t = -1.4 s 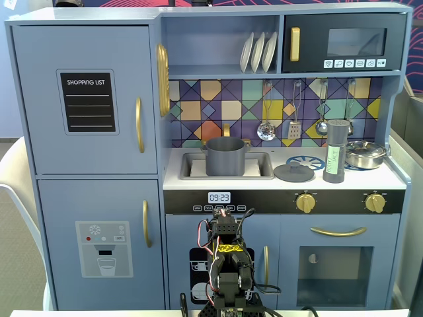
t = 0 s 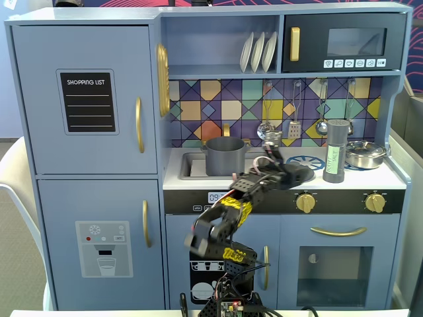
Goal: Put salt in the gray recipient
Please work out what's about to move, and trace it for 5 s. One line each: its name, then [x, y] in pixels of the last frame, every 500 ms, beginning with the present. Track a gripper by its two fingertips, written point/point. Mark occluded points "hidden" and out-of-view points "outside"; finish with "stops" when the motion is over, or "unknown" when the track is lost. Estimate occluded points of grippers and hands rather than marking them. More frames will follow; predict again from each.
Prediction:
gray salt shaker with green label: [336, 151] [336, 151] [336, 151] [335, 149] [303, 128] [243, 108] [212, 111] [208, 114] [217, 119] [251, 120] [286, 122]
black robot gripper: [305, 170]/[309, 168] [315, 160]/[329, 158] [327, 153]/[345, 151] [332, 148]/[349, 145] [301, 124]/[318, 128] [244, 101]/[247, 114] [217, 104]/[207, 117] [213, 107]/[201, 118] [222, 111]/[212, 121] [253, 114]/[253, 120] [285, 117]/[295, 118]

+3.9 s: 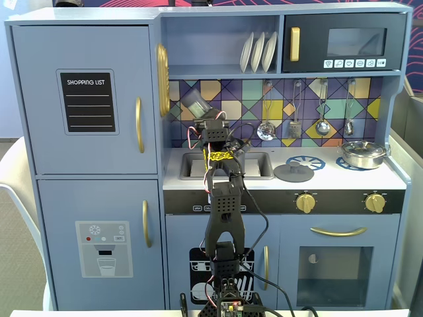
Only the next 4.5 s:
gray salt shaker with green label: [210, 118] [245, 120] [279, 121] [313, 123] [329, 135] [335, 147] [335, 151] stops
black robot gripper: [215, 110]/[204, 122] [247, 113]/[245, 120] [278, 116]/[286, 118] [310, 120]/[328, 117] [327, 133]/[344, 130] [332, 144]/[350, 142] [333, 149]/[351, 148] [319, 155]/[330, 156] [273, 182]/[280, 182] [219, 214]/[224, 214]

